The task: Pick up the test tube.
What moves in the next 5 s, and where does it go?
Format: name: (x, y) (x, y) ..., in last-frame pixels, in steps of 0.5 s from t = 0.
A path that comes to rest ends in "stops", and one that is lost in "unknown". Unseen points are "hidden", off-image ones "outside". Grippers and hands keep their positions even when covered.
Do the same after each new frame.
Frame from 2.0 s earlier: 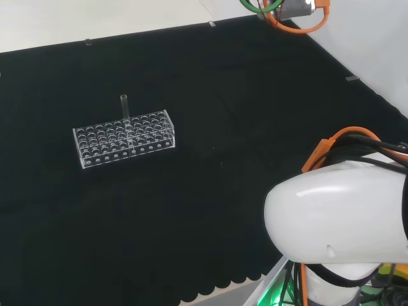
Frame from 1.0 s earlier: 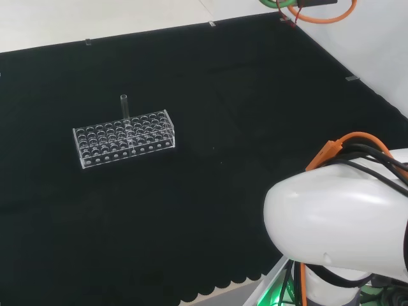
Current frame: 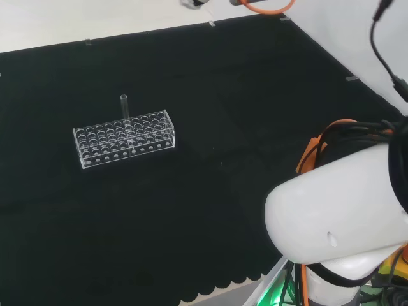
robot's hand: outside outside (143, 23) (130, 42) (132, 64) (138, 72) (137, 91) (134, 101) (131, 102) (130, 105) (131, 109)

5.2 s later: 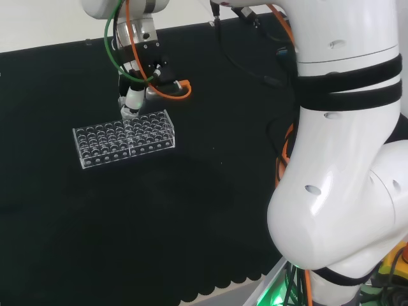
clear glass test tube: (127, 124) (125, 125) (125, 125) (125, 125) (124, 125) (123, 124) (122, 120) (121, 111) (120, 101) (119, 91) (115, 75)
robot's hand: (129, 109) (124, 111) (123, 109) (123, 109) (121, 109) (120, 106) (120, 103) (121, 97) (121, 92) (121, 84) (118, 68)

